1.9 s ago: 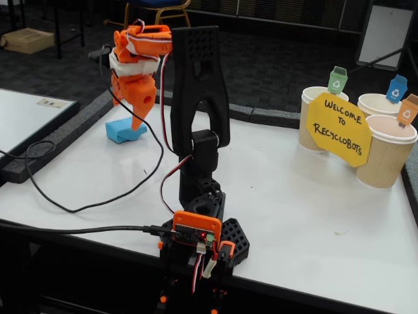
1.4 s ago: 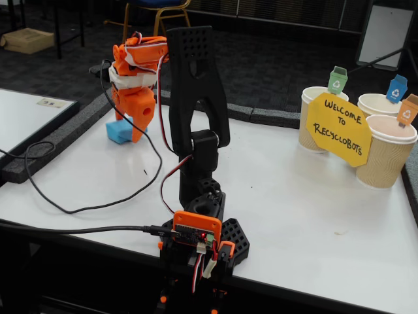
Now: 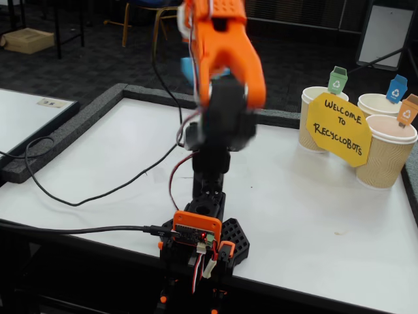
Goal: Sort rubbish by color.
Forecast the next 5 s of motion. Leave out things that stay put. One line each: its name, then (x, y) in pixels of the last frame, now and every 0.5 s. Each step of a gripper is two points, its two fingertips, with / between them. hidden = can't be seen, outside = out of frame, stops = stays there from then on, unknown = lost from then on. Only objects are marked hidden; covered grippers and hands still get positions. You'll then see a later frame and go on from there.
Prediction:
blue folded paper: (203, 69) (259, 68) (299, 73) (309, 84) (310, 91) (310, 86) (307, 77) (314, 57) (329, 46) (372, 67) (387, 66)
gripper: (206, 77)/(205, 73) (264, 64)/(264, 59) (294, 92)/(295, 86) (303, 94)/(304, 89) (302, 101)/(304, 96) (304, 93)/(306, 88) (300, 83)/(302, 78) (296, 80)/(298, 75) (324, 50)/(326, 45) (362, 73)/(364, 69) (376, 70)/(378, 66)

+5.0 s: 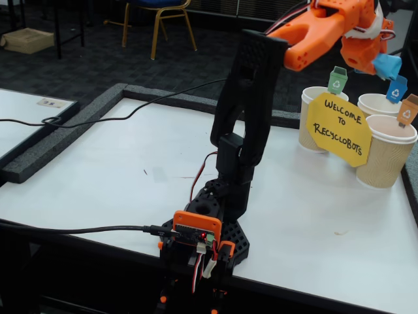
gripper: (376, 70)/(378, 66) (378, 82)/(382, 76) (380, 81)/(388, 70) (379, 84)/(385, 77) (346, 71)/(350, 65) (283, 76)/(286, 70) (194, 81)/(194, 72) (162, 81)/(160, 71) (160, 84)/(158, 76) (250, 83)/(250, 80) (314, 114)/(316, 109)

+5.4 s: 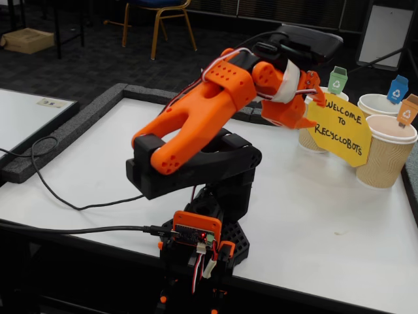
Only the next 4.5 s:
gripper: (315, 124)/(318, 118) (282, 98)/(283, 92) (289, 94)/(291, 87) (273, 122)/(274, 117) (234, 149)/(234, 145) (232, 160)/(232, 157) (237, 169)/(237, 167) (241, 170)/(241, 170) (245, 171)/(245, 171) (244, 171)/(244, 171)

